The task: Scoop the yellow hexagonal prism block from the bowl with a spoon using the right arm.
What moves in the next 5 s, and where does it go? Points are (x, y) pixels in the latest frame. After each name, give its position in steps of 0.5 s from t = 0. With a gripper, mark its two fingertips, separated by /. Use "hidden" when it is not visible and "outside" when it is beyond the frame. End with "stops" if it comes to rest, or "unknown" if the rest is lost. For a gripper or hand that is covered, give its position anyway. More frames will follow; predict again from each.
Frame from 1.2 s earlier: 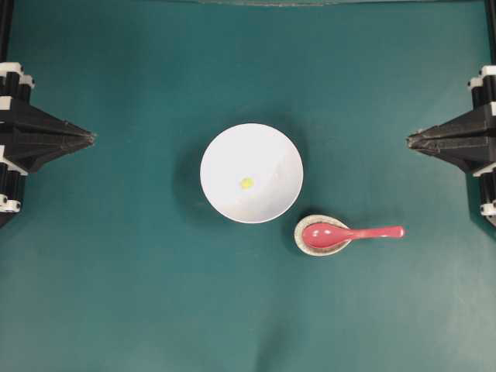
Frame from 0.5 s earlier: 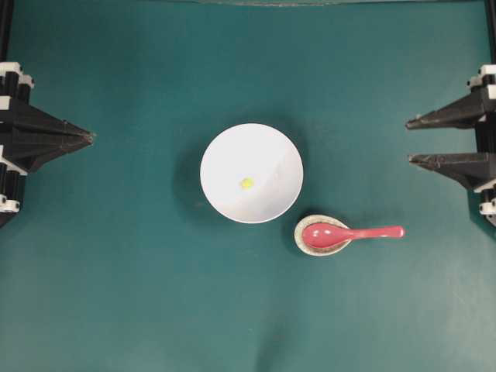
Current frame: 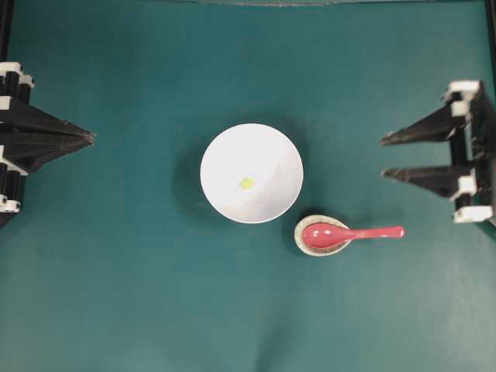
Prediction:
red spoon: (349, 235) (349, 235) (349, 235) (349, 235) (349, 235) (349, 235) (349, 235) (349, 236) (352, 232) (340, 203) (325, 179)
robot's right gripper: (392, 184)/(388, 129) (374, 227)/(365, 178) (374, 250)/(364, 205) (372, 254)/(364, 212) (371, 255)/(364, 214) (365, 251)/(360, 210) (363, 244)/(360, 218) (364, 245)/(360, 219) (372, 243)/(367, 216) (360, 215)/(359, 188) (342, 178)/(346, 152)

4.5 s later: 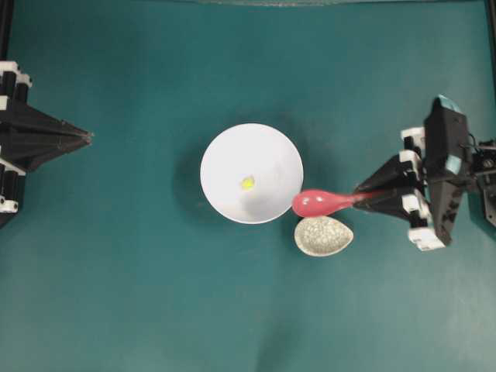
red spoon: (339, 202) (324, 178) (308, 159) (300, 164) (292, 169) (280, 174) (263, 175) (251, 172) (245, 169) (250, 158) (258, 146)
yellow hexagonal block: (246, 184) (246, 184) (246, 184) (246, 184) (246, 184) (240, 185) (225, 185) (217, 178) (214, 172) (220, 161) (229, 148)
robot's right gripper: (358, 213)/(358, 186) (341, 175)/(345, 150) (321, 170)/(327, 145) (312, 174)/(318, 150) (303, 179)/(309, 156) (285, 184)/(291, 161) (262, 182)/(268, 158) (252, 179)/(259, 155) (248, 176)/(254, 152) (239, 164)/(245, 139) (242, 151)/(248, 124)

